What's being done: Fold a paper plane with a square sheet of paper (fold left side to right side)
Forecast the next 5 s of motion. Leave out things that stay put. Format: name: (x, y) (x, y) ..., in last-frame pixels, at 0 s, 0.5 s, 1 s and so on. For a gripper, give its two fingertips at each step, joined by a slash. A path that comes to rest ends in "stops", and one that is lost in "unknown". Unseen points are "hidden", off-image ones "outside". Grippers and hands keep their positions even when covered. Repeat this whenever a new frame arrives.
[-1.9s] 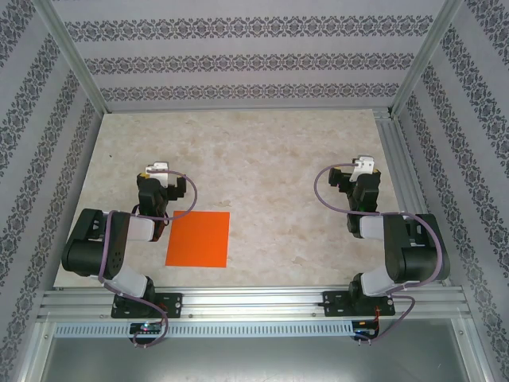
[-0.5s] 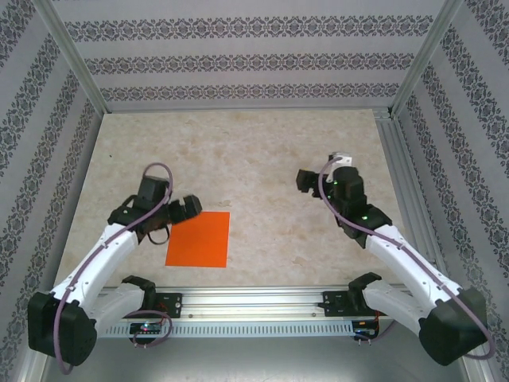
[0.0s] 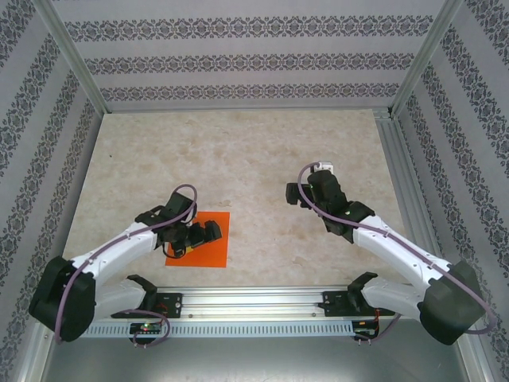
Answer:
orange square paper sheet: (199, 239) (204, 235) (229, 219) (242, 210) (244, 208) (244, 208) (245, 207) (253, 199) (264, 188) (277, 175) (276, 175)
robot's left gripper: (193, 249)/(218, 238) (201, 243)/(224, 232) (220, 228)/(243, 219) (243, 214)/(266, 206) (234, 199)/(256, 189) (220, 220)/(241, 209) (222, 220)/(243, 208) (223, 219)/(244, 207) (217, 210)/(237, 198) (212, 186)/(228, 177) (235, 159)/(242, 164)
robot's right gripper: (292, 187)/(320, 188) (301, 186)/(330, 189) (305, 193)/(334, 196) (306, 198)/(335, 202) (285, 197)/(310, 200) (261, 183)/(283, 186) (253, 187)/(274, 190) (244, 195)/(263, 196) (250, 194)/(256, 195) (272, 165)/(274, 167) (278, 169)/(278, 168)

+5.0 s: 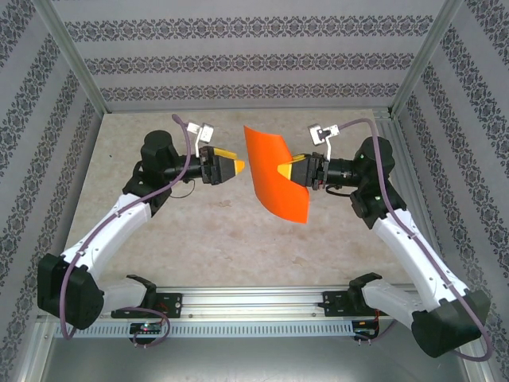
orange square paper sheet: (277, 175) (269, 173) (266, 193) (255, 224) (256, 223) (256, 222) (257, 222) (262, 222) (266, 222) stops
robot's left gripper: (236, 158)/(243, 164) (254, 167)/(254, 170) (253, 182)/(253, 182) (241, 218)/(241, 218) (240, 216)/(250, 212) (242, 216)/(253, 211) (241, 212)/(253, 207) (245, 210)/(255, 206) (259, 213)/(270, 208) stops
robot's right gripper: (278, 170)/(278, 168) (282, 166)/(282, 165) (295, 170)/(306, 172) (299, 194)/(315, 201) (290, 207)/(303, 214) (274, 219)/(282, 223) (273, 218)/(281, 221) (273, 218)/(281, 221) (275, 214)/(283, 218) (276, 200)/(282, 205) (268, 203)/(273, 208)

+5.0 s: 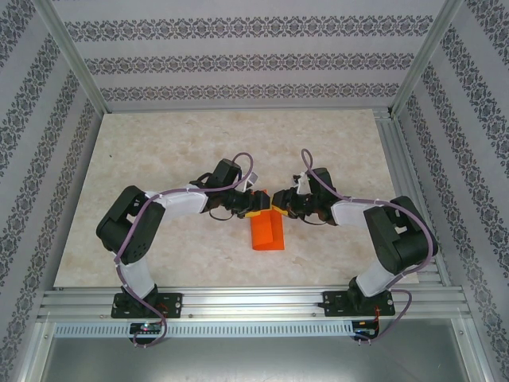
robot's left gripper: (260, 213)/(271, 208) (263, 214)/(272, 209) (263, 213)/(273, 209) (256, 211)/(268, 207) (249, 220)/(261, 218) (253, 222)/(265, 220) stops
robot's right gripper: (268, 203)/(273, 208) (273, 198)/(277, 203) (270, 203)/(272, 205) (272, 204)/(272, 204) (274, 206)/(275, 207) (284, 200)/(289, 204) (288, 202)/(294, 205) (289, 205)/(295, 209) (289, 206)/(295, 210) (289, 206)/(295, 210) (285, 209)/(291, 213)

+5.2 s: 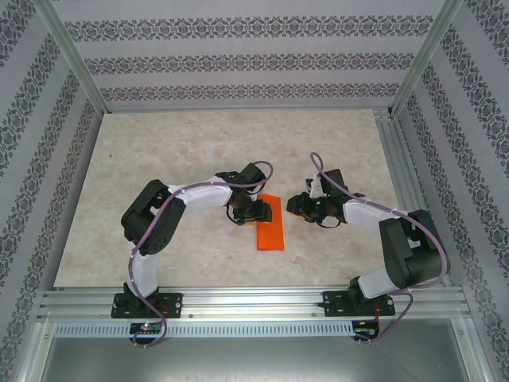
robot's left gripper: (253, 224)/(267, 222) (253, 224)/(268, 222) (253, 224)/(268, 222) (253, 224)/(268, 222) (253, 225)/(268, 222) (253, 225)/(268, 222) (252, 223)/(267, 221) (261, 213)/(268, 212) (260, 222)/(264, 222) stops
robot's right gripper: (285, 209)/(291, 213) (284, 210)/(290, 213) (283, 212)/(288, 215) (283, 213)/(288, 216) (279, 219)/(281, 220) (278, 223)/(280, 225) (276, 223)/(278, 224) (276, 223)/(278, 224) (276, 223)/(278, 224) (276, 223)/(278, 224) (277, 231)/(279, 232)

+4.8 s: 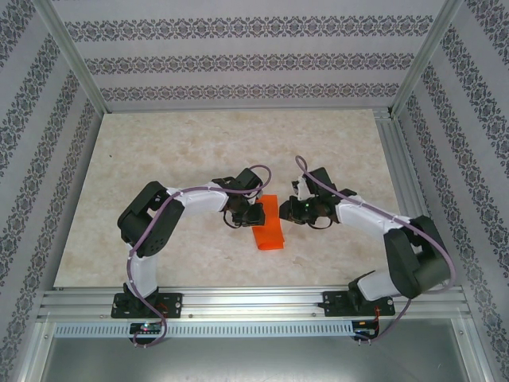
robot's left gripper: (258, 225)/(261, 225) (258, 225)/(261, 225) (258, 225)/(261, 225) (255, 221)/(260, 221) (245, 204)/(250, 203) (244, 201)/(248, 200) (257, 207)/(261, 207) (255, 206)/(259, 205) (249, 196)/(253, 195) (236, 187)/(242, 186) (251, 199)/(256, 199)
robot's right gripper: (278, 217)/(281, 218) (270, 240)/(273, 242) (273, 244)/(276, 245) (273, 244)/(276, 245) (273, 244)/(275, 245) (273, 244)/(275, 245) (273, 244)/(275, 245) (273, 244)/(275, 245) (273, 244)/(275, 245) (273, 243)/(276, 244) (276, 242)/(279, 242)

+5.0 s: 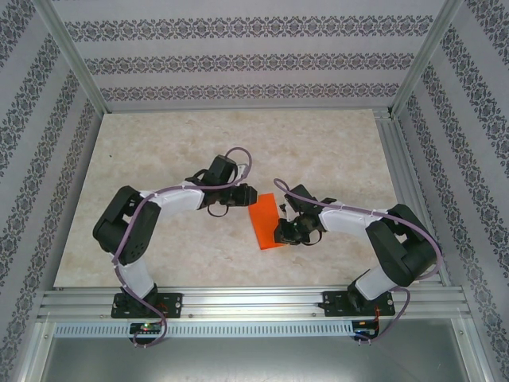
robot's left gripper: (250, 199)/(256, 199) (253, 205)/(258, 205) (252, 205)/(257, 204) (252, 205)/(257, 204) (252, 205)/(257, 204) (252, 204)/(257, 204) (252, 204)/(257, 204) (252, 204)/(257, 204) (252, 204)/(257, 204) (251, 203)/(258, 203) (250, 211)/(255, 210)
robot's right gripper: (276, 242)/(279, 242) (277, 236)/(281, 237) (256, 231)/(260, 232) (252, 238)/(256, 239) (252, 241)/(256, 241) (250, 237)/(254, 238) (271, 228)/(278, 231) (274, 234)/(281, 236) stops

